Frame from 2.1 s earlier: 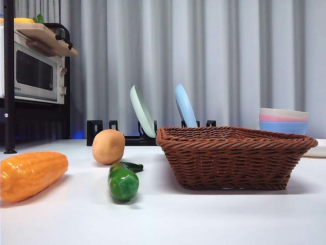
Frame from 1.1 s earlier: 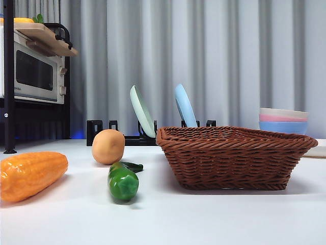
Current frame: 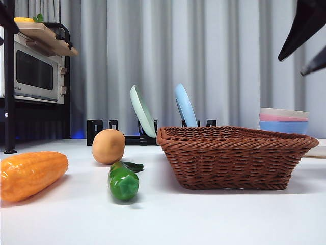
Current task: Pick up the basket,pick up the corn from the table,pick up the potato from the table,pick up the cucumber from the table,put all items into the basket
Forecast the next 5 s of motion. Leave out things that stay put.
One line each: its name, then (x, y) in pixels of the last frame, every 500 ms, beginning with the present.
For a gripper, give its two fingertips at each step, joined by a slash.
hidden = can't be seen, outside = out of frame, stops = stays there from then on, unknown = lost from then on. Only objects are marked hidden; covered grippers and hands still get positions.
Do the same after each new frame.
brown wicker basket: (236, 158) (236, 158) (239, 148) (246, 123) (252, 70) (254, 69) (254, 69) (254, 71) (242, 84) (216, 87) (201, 79)
tan potato: (108, 146) (108, 146) (108, 146) (108, 146) (108, 146) (108, 146) (109, 146) (107, 132) (114, 54) (154, 26) (180, 54)
left gripper: (2, 42)/(18, 32) (0, 34)/(26, 25) (8, 43)/(33, 29) (30, 61)/(53, 35) (78, 101)/(118, 89) (92, 135)/(130, 126) (94, 145)/(128, 139) (93, 130)/(124, 126) (98, 54)/(130, 47) (135, 27)/(174, 16) (160, 54)/(203, 47)
right gripper: (280, 60)/(302, 74) (263, 91)/(299, 107) (253, 114)/(280, 124) (261, 97)/(267, 97) (275, 40)/(281, 39) (277, 40)/(283, 39) (277, 40)/(283, 39) (277, 41)/(283, 40) (263, 55)/(269, 54) (238, 61)/(245, 59) (226, 56)/(232, 54)

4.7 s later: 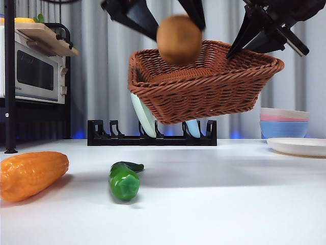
brown wicker basket: (203, 82) (200, 78) (199, 76) (200, 76) (218, 78) (220, 77) (220, 77) (210, 77) (197, 78) (188, 80) (189, 78)
tan potato: (179, 40) (180, 66) (162, 62) (158, 63) (178, 69) (181, 67) (181, 66) (168, 65) (154, 65) (146, 67) (147, 66)
orange corn cob: (31, 175) (31, 175) (31, 175) (31, 175) (31, 175) (31, 175) (32, 175) hidden hidden (188, 35) (197, 68)
left gripper: (159, 41)/(203, 29) (160, 65)/(203, 63) (149, 54)/(199, 51) outside (5, 91)/(53, 91) (14, 132)/(62, 129) (25, 163)/(61, 168) outside outside (172, 36)/(210, 24) outside
right gripper: (228, 57)/(234, 56) (224, 55)/(231, 53) (224, 54)/(230, 53) (225, 54)/(231, 53) (241, 57)/(248, 55) (243, 56)/(250, 55) (243, 57)/(250, 55) (233, 56)/(240, 54) (221, 55)/(228, 54) (215, 56)/(222, 54) (216, 55)/(223, 53)

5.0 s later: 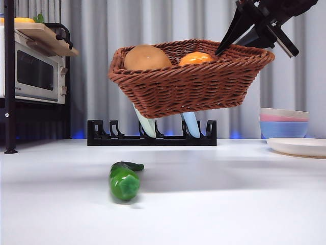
brown wicker basket: (189, 78) (214, 76) (230, 76) (232, 76) (228, 76) (204, 74) (179, 75) (186, 121) (185, 145) (185, 158) (185, 158)
tan potato: (147, 66) (174, 66) (190, 68) (193, 68) (188, 67) (162, 61) (138, 58) (153, 111) (159, 130) (163, 141) (163, 141)
orange corn cob: (197, 70) (219, 71) (233, 73) (236, 72) (232, 72) (210, 68) (188, 67) (193, 112) (197, 137) (199, 152) (199, 152)
green cucumber: (125, 180) (125, 180) (125, 180) (119, 180) hidden hidden (155, 31) hidden hidden hidden hidden
left gripper: outside (55, 89)/(113, 73) (77, 137)/(135, 127) (97, 174)/(136, 172) outside outside (133, 41)/(156, 37) outside outside outside outside
right gripper: (216, 55)/(223, 53) (240, 56)/(246, 54) (255, 56)/(261, 55) (257, 56)/(263, 54) (253, 56)/(259, 54) (230, 53)/(236, 52) (207, 52)/(214, 51) (216, 92)/(224, 91) (227, 78)/(250, 86) (251, 44)/(270, 53) (292, 9)/(295, 13)

